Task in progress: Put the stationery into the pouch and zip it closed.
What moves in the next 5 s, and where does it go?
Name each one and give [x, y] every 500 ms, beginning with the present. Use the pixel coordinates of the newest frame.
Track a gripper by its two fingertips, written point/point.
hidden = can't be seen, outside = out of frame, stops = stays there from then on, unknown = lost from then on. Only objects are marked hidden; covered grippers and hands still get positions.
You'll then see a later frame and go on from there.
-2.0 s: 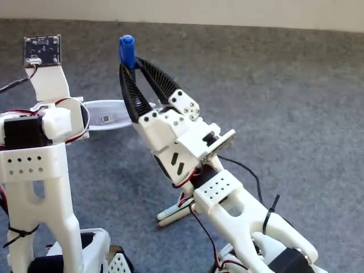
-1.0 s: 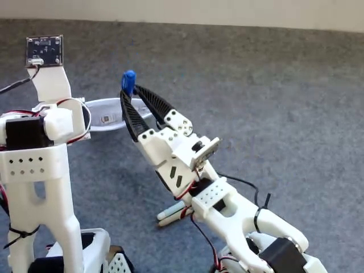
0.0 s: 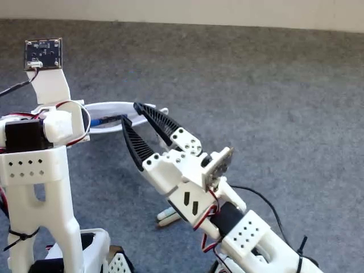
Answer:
translucent white zipper pouch: [114, 118] [113, 118] [92, 111] [86, 108] [85, 108] [85, 108] [85, 108] [85, 108] [87, 109] [99, 114] [110, 118]
blue marker: [105, 121] [105, 121] [84, 120] [76, 119] [76, 119] [76, 119] [76, 119] [76, 119] [78, 119] [89, 119] [100, 119]
green and white glue stick: [181, 167] [181, 167] [181, 167] [181, 167] [181, 167] hidden hidden [189, 168] [196, 159] [201, 153] [205, 147]
left gripper: [76, 123]/[78, 119] [75, 123]/[77, 119] [55, 123]/[57, 118] [48, 122]/[50, 118] [47, 122]/[49, 118] [47, 122]/[49, 118] [47, 122]/[49, 118] [47, 122]/[49, 118] [49, 123]/[52, 119] [61, 124]/[64, 120] [73, 125]/[75, 121]
right gripper: [123, 116]/[135, 104] [130, 126]/[141, 114] [162, 124]/[174, 116] [172, 134]/[185, 127] [172, 151]/[185, 142] [171, 161]/[184, 151] [172, 164]/[185, 155] [178, 160]/[189, 155] [186, 151]/[197, 146] [191, 141]/[204, 137] [196, 130]/[211, 128]

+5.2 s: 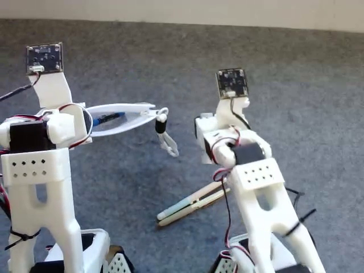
green and white glue stick: [207, 145] [209, 133] [191, 136] [165, 138] [148, 135] [135, 117] [126, 102] [121, 101] [111, 118] [121, 115] [121, 115]
right gripper: [198, 126]/[214, 125] [199, 118]/[217, 115] [180, 125]/[198, 119] [152, 129]/[169, 120] [135, 128]/[149, 115] [123, 109]/[138, 98] [114, 93]/[129, 83] [107, 92]/[121, 82] [110, 90]/[129, 72] [110, 89]/[129, 72] [135, 84]/[155, 70]

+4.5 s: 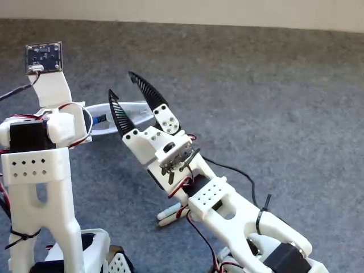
pastel blue and pink pen: [192, 198] [192, 198] [192, 198] [192, 198] [192, 198] [193, 199] [194, 200] [195, 200] [196, 193] [192, 177] [186, 169]
right gripper: [110, 89]/[129, 72] [135, 84]/[155, 70] [163, 83]/[183, 73] [190, 110]/[209, 106] [197, 146]/[216, 145] [201, 163]/[218, 162] [204, 169]/[218, 170] [208, 175]/[219, 178] [209, 169]/[218, 173] [204, 151]/[214, 155] [196, 142]/[207, 144]

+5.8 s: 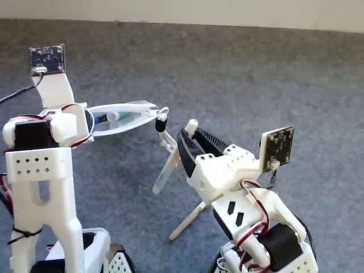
pastel blue and pink pen: [175, 157] [172, 128] [160, 111] [147, 98] [133, 114] [126, 118] [122, 118] stops
right gripper: [183, 129]/[195, 128] [182, 106]/[198, 105] [169, 92]/[188, 90] [150, 79]/[166, 75] [125, 108]/[134, 100] [121, 118]/[135, 102] [125, 122]/[144, 98] [137, 129]/[157, 105] [167, 137]/[190, 120] [185, 153]/[208, 145] [194, 168]/[215, 164]

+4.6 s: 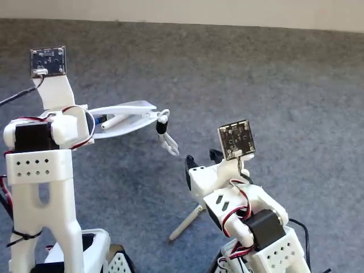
beige pen: [198, 211] [198, 211] [198, 211] [200, 213] [202, 216] [199, 205] [198, 192] [201, 171] [198, 154] [176, 142] [161, 127]
right gripper: [189, 156]/[212, 150] [195, 171]/[215, 167] [202, 185]/[219, 185] [208, 189]/[221, 190] [214, 189]/[222, 192] [210, 176]/[218, 179] [207, 162]/[216, 164] [210, 144]/[220, 145] [206, 129]/[218, 129] [183, 121]/[197, 119] [169, 110]/[185, 106]

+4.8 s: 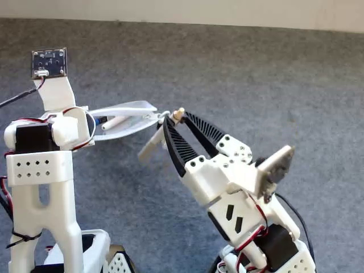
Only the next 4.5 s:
beige pen: [161, 134] [161, 115] [150, 118] [140, 120] [130, 122] [123, 121] [118, 121] stops
right gripper: [167, 115]/[183, 113] [173, 103]/[188, 96] [155, 110]/[168, 102] [138, 117]/[147, 109] [133, 119]/[144, 109] [147, 114]/[166, 101] [160, 115]/[184, 100] [167, 128]/[189, 112] [165, 138]/[185, 123] [157, 141]/[176, 125]

